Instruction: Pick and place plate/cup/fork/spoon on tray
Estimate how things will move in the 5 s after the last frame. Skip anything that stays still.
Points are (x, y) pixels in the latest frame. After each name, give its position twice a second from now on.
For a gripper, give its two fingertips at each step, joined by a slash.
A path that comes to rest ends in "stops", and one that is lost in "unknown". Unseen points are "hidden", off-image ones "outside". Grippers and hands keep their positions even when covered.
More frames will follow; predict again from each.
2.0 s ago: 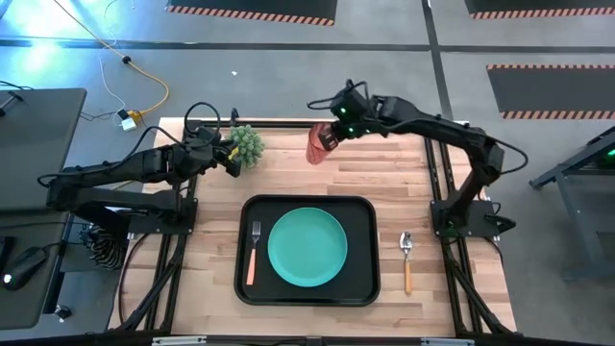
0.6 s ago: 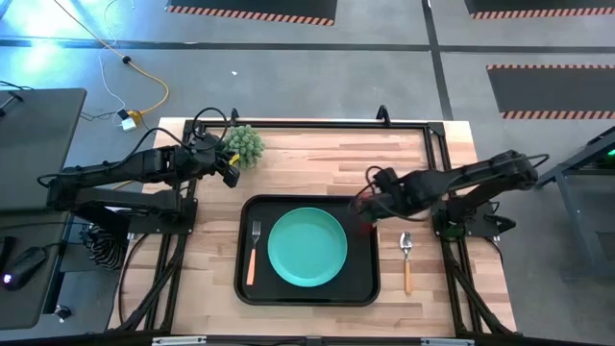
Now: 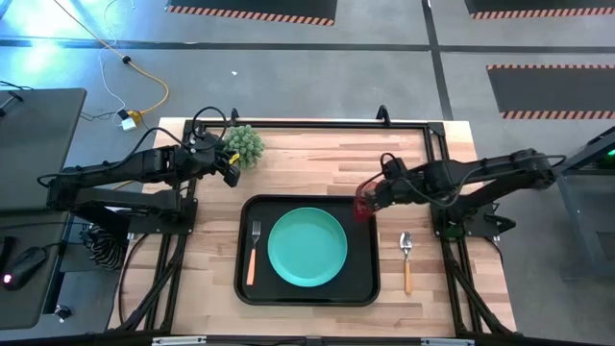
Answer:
robot's left gripper: (236, 151)/(239, 154) (236, 151)/(239, 154) (236, 151)/(239, 154) (236, 151)/(239, 154) (236, 151)/(239, 154) (236, 151)/(239, 154) (236, 151)/(239, 154) (237, 152)/(240, 155) (247, 174)/(250, 176) (262, 200)/(264, 202) (268, 208)/(271, 210)
robot's right gripper: (380, 191)/(380, 191) (374, 195)/(374, 195) (372, 197)/(372, 197) (371, 197)/(373, 197) (367, 196)/(371, 195) (369, 195)/(372, 194) (371, 195)/(374, 194) (373, 189)/(377, 188) (369, 178)/(372, 177) stops

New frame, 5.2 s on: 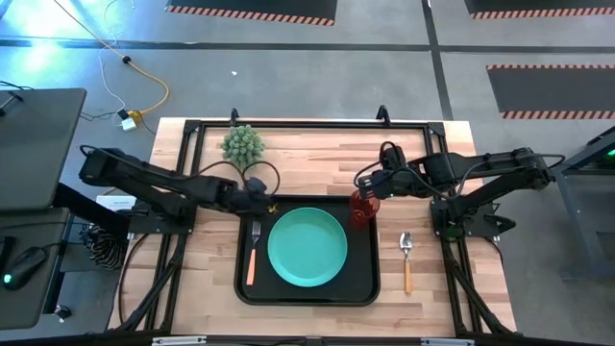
robot's left gripper: (268, 210)/(271, 212) (268, 214)/(271, 216) (272, 219)/(275, 220) (275, 219)/(278, 221) (276, 219)/(278, 221) (278, 219)/(281, 220) (277, 220)/(280, 222) (277, 220)/(280, 222) (276, 218)/(279, 219) (276, 225)/(279, 227) (278, 226)/(281, 228)

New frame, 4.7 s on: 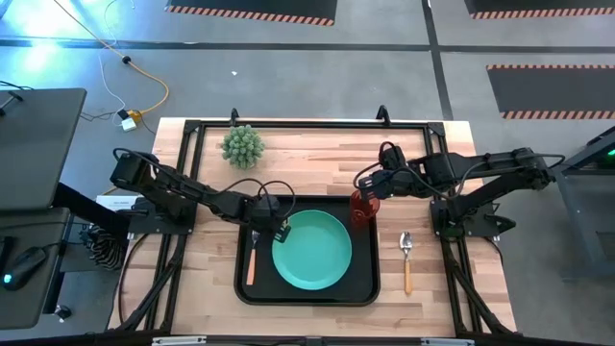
robot's left gripper: (277, 226)/(280, 228) (278, 226)/(281, 228) (277, 218)/(279, 220) (274, 202)/(276, 204) (270, 191)/(272, 194) stops
robot's right gripper: (370, 176)/(374, 175) (370, 176)/(374, 175) (368, 186)/(372, 184) (372, 220)/(375, 219) (397, 265)/(401, 264) (428, 255)/(430, 254) (426, 250)/(429, 249) (414, 246)/(424, 245) (411, 253)/(422, 252) (405, 261)/(415, 259) (402, 270)/(411, 268)

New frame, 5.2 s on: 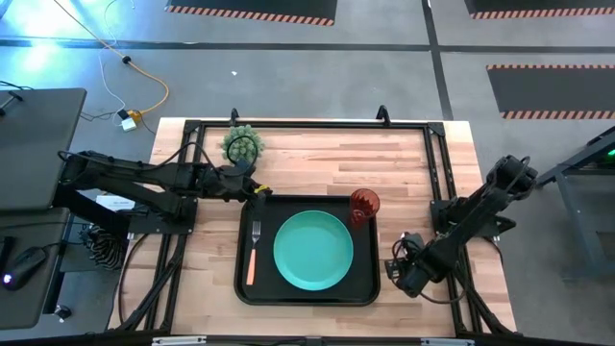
spoon with orange handle: (406, 261) (406, 261) (406, 260) (406, 259) (405, 235) (387, 209) (367, 180) (357, 148) (346, 115) (339, 113) (331, 139)
robot's right gripper: (403, 270)/(412, 268) (404, 271)/(410, 270) (408, 271)/(410, 271) (410, 269)/(411, 269) (417, 247)/(418, 247) (391, 222)/(392, 222) (355, 194)/(356, 193) (326, 154)/(326, 154) (330, 116)/(331, 116) (336, 121)/(337, 121) (330, 148)/(331, 148)

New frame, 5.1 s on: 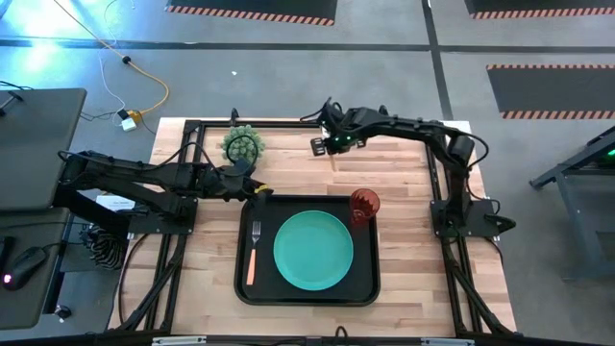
spoon with orange handle: (329, 145) (328, 159) stops
robot's left gripper: (268, 186)/(273, 190) (268, 186)/(273, 190) (268, 186)/(273, 191) (268, 186)/(273, 191) (268, 186)/(273, 191) (268, 186)/(273, 191) (273, 182)/(278, 188) (277, 159)/(281, 163) (293, 130)/(298, 133) (307, 129)/(315, 131) (316, 152)/(323, 154)
robot's right gripper: (329, 151)/(330, 151) (325, 163)/(327, 163) (326, 166)/(327, 166) (326, 167)/(327, 167) (324, 167)/(329, 167) (321, 163)/(326, 162) (304, 134)/(308, 133) (329, 114)/(334, 112) (347, 105)/(352, 102) (355, 112)/(359, 109) (355, 113)/(360, 110)

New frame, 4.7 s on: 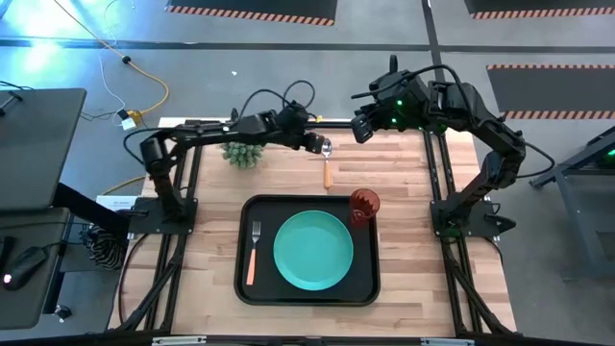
robot's left gripper: (311, 140)/(319, 143) (319, 153)/(326, 156) (325, 132)/(332, 134) (323, 137)/(331, 139) (326, 155)/(332, 157) (326, 165)/(331, 167) (323, 162)/(330, 164) (323, 160)/(330, 162) (323, 161)/(331, 163) (330, 158)/(337, 160) (317, 165)/(325, 167)

